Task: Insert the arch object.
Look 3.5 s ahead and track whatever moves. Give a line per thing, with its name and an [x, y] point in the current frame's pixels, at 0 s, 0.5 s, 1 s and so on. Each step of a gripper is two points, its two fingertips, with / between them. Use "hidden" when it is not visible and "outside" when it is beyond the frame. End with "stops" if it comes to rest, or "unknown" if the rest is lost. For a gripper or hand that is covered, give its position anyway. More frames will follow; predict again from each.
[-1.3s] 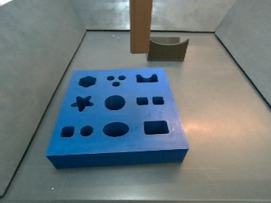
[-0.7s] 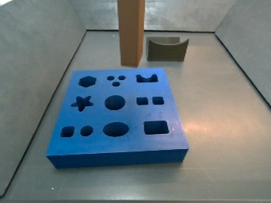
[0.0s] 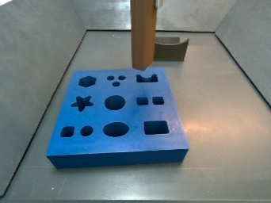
brown arch-profile peg: [143, 27] [138, 33] [136, 36] [139, 41] [145, 45] [148, 52] [149, 60] [150, 67]
gripper: [158, 5]/[140, 3] [154, 17]/[140, 12] [149, 23]/[141, 16] [152, 29]/[147, 22] [159, 37]/[155, 29] [164, 40]/[161, 32] [163, 56]/[160, 48] [161, 60]/[160, 52]

